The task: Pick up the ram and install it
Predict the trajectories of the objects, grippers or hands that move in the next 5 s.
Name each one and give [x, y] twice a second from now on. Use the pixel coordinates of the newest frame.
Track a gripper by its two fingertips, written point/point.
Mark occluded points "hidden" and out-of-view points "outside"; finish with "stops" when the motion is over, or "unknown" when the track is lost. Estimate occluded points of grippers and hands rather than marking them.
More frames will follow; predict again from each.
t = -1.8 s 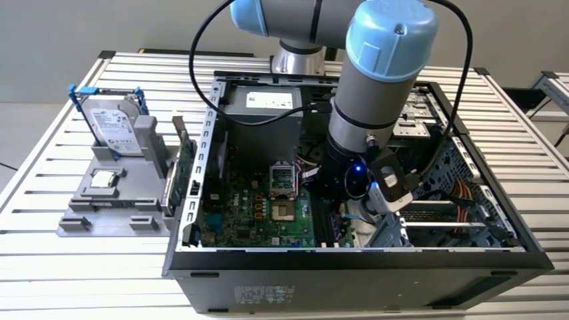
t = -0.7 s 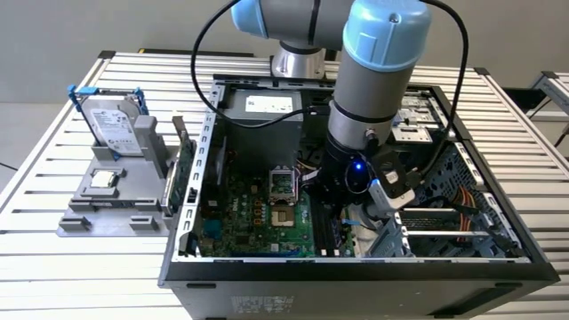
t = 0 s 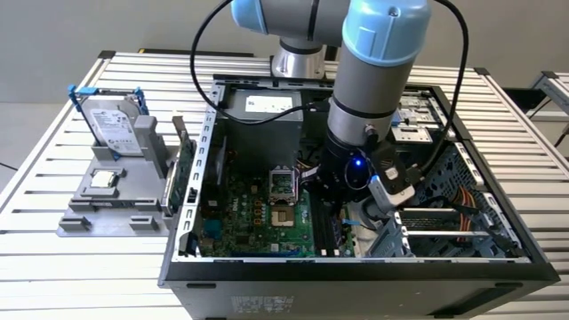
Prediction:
gripper: [334, 212]/[334, 212] [333, 211]/[333, 211] [334, 210]/[334, 210] [333, 212]/[333, 212] [333, 213]/[333, 213] [333, 214]/[333, 214] [333, 212]/[333, 212] [332, 212]/[332, 212] [332, 212]/[332, 212] [358, 208]/[309, 206] [360, 204]/[310, 203]

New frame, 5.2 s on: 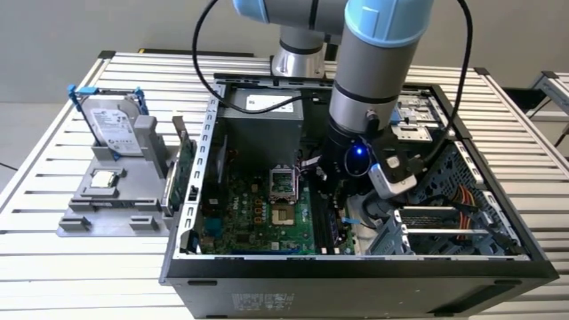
gripper: [362, 201]/[311, 200] [363, 198]/[311, 196] [336, 202]/[336, 202] stops

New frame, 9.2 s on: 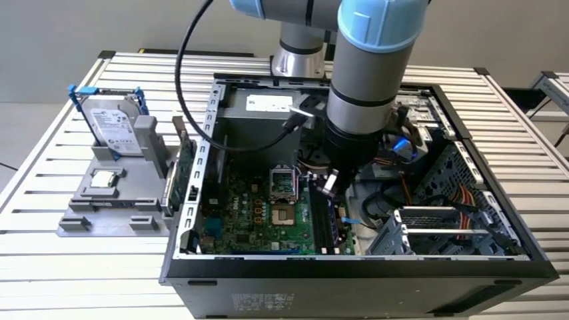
gripper: [337, 201]/[337, 201] [337, 201]/[337, 201] [337, 200]/[337, 200] [337, 200]/[337, 200] [336, 199]/[336, 199] [336, 200]/[336, 200] [335, 201]/[335, 201] [335, 202]/[335, 202] [334, 204]/[334, 204] [337, 197]/[337, 197] [340, 189]/[340, 189]

